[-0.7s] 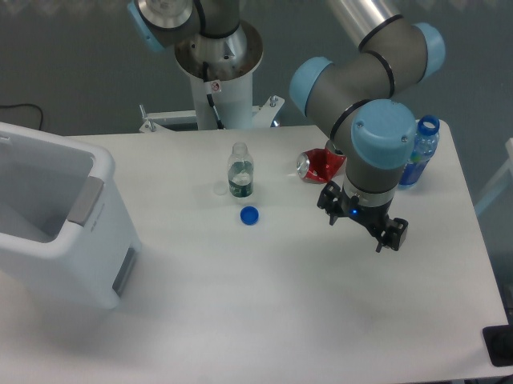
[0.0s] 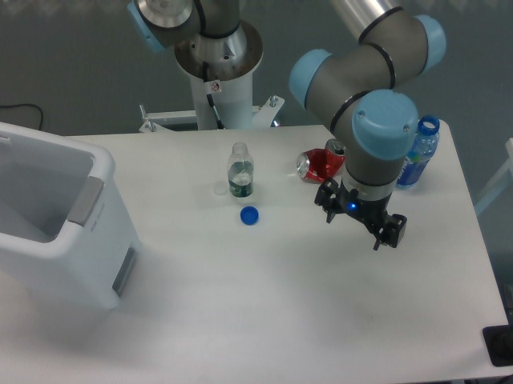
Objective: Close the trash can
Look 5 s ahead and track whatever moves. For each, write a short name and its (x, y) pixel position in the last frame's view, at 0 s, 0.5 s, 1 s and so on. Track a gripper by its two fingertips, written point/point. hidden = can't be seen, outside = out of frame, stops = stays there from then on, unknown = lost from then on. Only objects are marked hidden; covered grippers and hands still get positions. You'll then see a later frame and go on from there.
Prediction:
gripper: (375, 247)/(331, 221) (360, 214)/(317, 191) (306, 194)/(260, 180) (196, 139)/(171, 135) (72, 109)/(63, 107) outside outside outside outside outside outside

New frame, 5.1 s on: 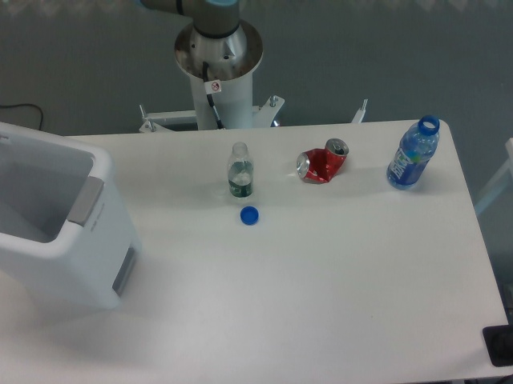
white trash can lid: hidden (2, 102) (6, 129) (11, 152) (17, 165) (23, 173) (28, 179) (30, 181) stops
gripper: outside outside (7, 129)/(7, 129) (19, 139)/(19, 139) (40, 160)/(40, 160) (45, 172)/(45, 172) (57, 185)/(57, 185) (65, 196)/(65, 196) (67, 197)/(67, 197) (68, 200)/(68, 200) (98, 194)/(58, 183)

